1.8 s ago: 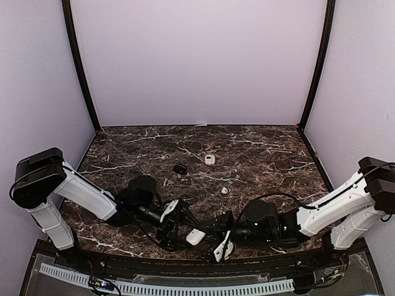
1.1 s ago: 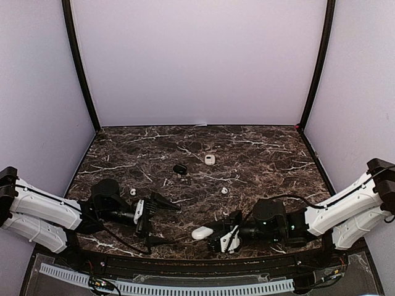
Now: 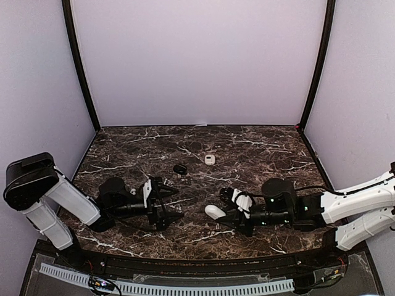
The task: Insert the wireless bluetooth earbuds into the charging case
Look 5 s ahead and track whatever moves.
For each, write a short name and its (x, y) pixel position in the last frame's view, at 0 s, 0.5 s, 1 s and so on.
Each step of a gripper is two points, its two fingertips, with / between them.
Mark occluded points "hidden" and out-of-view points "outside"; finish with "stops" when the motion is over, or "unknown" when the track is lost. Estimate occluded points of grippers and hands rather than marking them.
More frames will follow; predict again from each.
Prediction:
white charging case: (215, 213) (215, 221) (207, 220) (203, 220) (199, 221) (199, 220) (199, 219) (199, 218) (201, 218) stops
left gripper: (179, 191)/(185, 215) (194, 200)/(194, 218) (197, 213)/(197, 228) (197, 215)/(197, 228) (197, 217)/(197, 227) (197, 217)/(197, 226) (197, 216)/(197, 225) (197, 217)/(198, 224) stops
right gripper: (220, 210)/(216, 220) (220, 219)/(215, 229) (214, 218)/(209, 228) (210, 218)/(205, 228) (206, 219)/(201, 229) (205, 218)/(201, 228) (205, 217)/(200, 227) (206, 215)/(202, 221) (208, 210)/(206, 215) (214, 202)/(207, 218) (223, 192)/(211, 209)

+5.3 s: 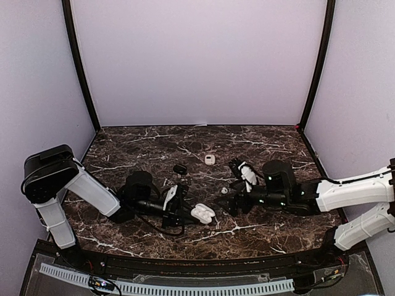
white charging case: (203, 213) (197, 200) (194, 193) (194, 193) (194, 194) (194, 194) (194, 194) (194, 194) (194, 194) (195, 202) (196, 211)
white earbud: (225, 191) (225, 191) (225, 191) (224, 191) (224, 191) (223, 191) (222, 190) (220, 190) (219, 190) (217, 191) (214, 193)
left gripper: (199, 213)/(200, 221) (193, 201)/(195, 208) (190, 195)/(193, 201) (190, 194)/(193, 201) (190, 195)/(193, 202) (190, 195)/(193, 202) (190, 195)/(193, 202) (190, 195)/(193, 202) (190, 195)/(193, 202) (191, 203)/(193, 210) (192, 211)/(193, 219)
right gripper: (229, 186)/(214, 201) (227, 185)/(223, 194) (227, 185)/(228, 192) (228, 187)/(228, 194) (226, 187)/(226, 194) (224, 187)/(225, 193) (223, 187)/(224, 193) (221, 187)/(222, 192) (220, 187)/(221, 192) (218, 188)/(219, 192) (216, 189)/(217, 193)

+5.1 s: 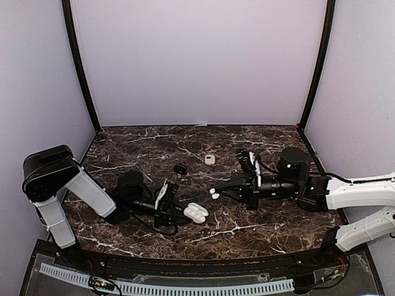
white charging case: (196, 213) (197, 218) (197, 218) (197, 218) (196, 216) (192, 207) (187, 199) (163, 180) (136, 161) (116, 145) (118, 146)
white earbud: (214, 194) (201, 209) (194, 215) (193, 215) (193, 213) (192, 207) (191, 201) (167, 182) (140, 162) (119, 146) (121, 146)
left gripper: (192, 213)/(193, 221) (193, 217)/(194, 225) (193, 218)/(194, 226) (193, 218)/(194, 226) (192, 215)/(193, 223) (188, 207)/(189, 215) (184, 199)/(185, 207) (160, 181)/(163, 188) (134, 162)/(139, 167) (115, 147)/(121, 151) (117, 148)/(122, 151)
right gripper: (215, 189)/(217, 193) (202, 204)/(203, 208) (195, 210)/(196, 214) (194, 211)/(195, 215) (195, 207)/(196, 212) (201, 196)/(200, 202) (207, 185)/(204, 192) (182, 191)/(180, 198) (152, 199)/(153, 206) (130, 204)/(133, 211) (140, 202)/(143, 208)

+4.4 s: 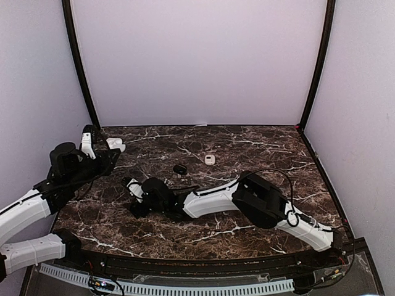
white charging case: (115, 145) (117, 146) (120, 146) (143, 161) (161, 176) (163, 183) (164, 184) (165, 186) (166, 188) stops
white earbud: (119, 146) (121, 146) (123, 147) (146, 162) (165, 177) (167, 184) (168, 185) (169, 187) (170, 189) (170, 189) hidden
left gripper: (115, 147)/(120, 150) (117, 148)/(122, 151) (118, 149)/(124, 152) (142, 164)/(146, 167) (159, 179)/(163, 183) (160, 186)/(164, 191) (161, 187)/(164, 192) (162, 189)/(166, 194) (163, 191)/(167, 196) stops
right gripper: (129, 205)/(131, 211) (139, 202)/(142, 208) (149, 199)/(152, 205) (197, 215)/(200, 220) (206, 223)/(208, 227) (211, 221)/(212, 226) (216, 220)/(217, 225) (218, 217)/(219, 222) (217, 218)/(218, 224) (214, 218)/(214, 224) (210, 217)/(211, 222)

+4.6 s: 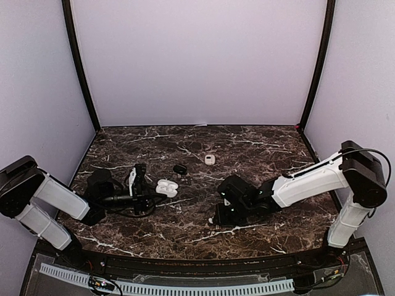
white charging case: (167, 188) (168, 190) (169, 192) (170, 193) (171, 195) (172, 197) (173, 199) (174, 201) (175, 202) (176, 203) (179, 206)
white earbud: (212, 221) (208, 219) (205, 218) (201, 217) (197, 215) (194, 214) (190, 213) (187, 211) (183, 210) (182, 209) (184, 204)
left gripper: (164, 191)/(167, 196) (165, 192)/(168, 198) (166, 194)/(169, 199) (167, 195)/(170, 200) (168, 196)/(171, 202) (169, 197)/(172, 203) (170, 198)/(173, 205) (171, 200)/(174, 206) (172, 201)/(174, 207) (173, 202)/(175, 209) (176, 204)/(178, 212)
right gripper: (213, 218)/(214, 223) (209, 217)/(210, 222) (206, 215)/(207, 220) (202, 214)/(203, 219) (199, 213)/(200, 217) (195, 211)/(196, 215) (192, 210)/(193, 214) (188, 208)/(190, 212) (185, 207)/(186, 211) (184, 206)/(186, 210) (186, 202)/(188, 205)

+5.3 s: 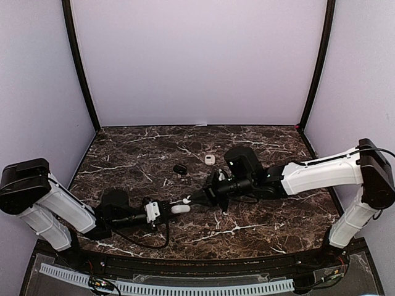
white charging case: (180, 209) (178, 204) (177, 200) (178, 199) (178, 200) (176, 199) (176, 201) (176, 201) (176, 199) (178, 200) (177, 204)
white earbud: (186, 200) (186, 203) (186, 205) (184, 201) (184, 198) (183, 196) (184, 197) (187, 197) (190, 195) (186, 193) (173, 212)
left gripper: (177, 206)/(179, 213) (175, 201)/(178, 209) (174, 198)/(177, 207) (174, 199)/(177, 207) (175, 200)/(177, 208) (172, 199)/(175, 208) (172, 201)/(176, 210) (173, 201)/(176, 210) (173, 198)/(176, 206) (175, 198)/(178, 207) (174, 202)/(175, 210)
right gripper: (189, 197)/(190, 201) (188, 201)/(190, 205) (188, 202)/(189, 206) (186, 198)/(187, 202) (186, 195)/(188, 199) (185, 194)/(186, 198) (186, 194)/(187, 198) (189, 194)/(190, 197) (192, 192)/(193, 196) (187, 191)/(188, 195) (174, 209)/(175, 213)

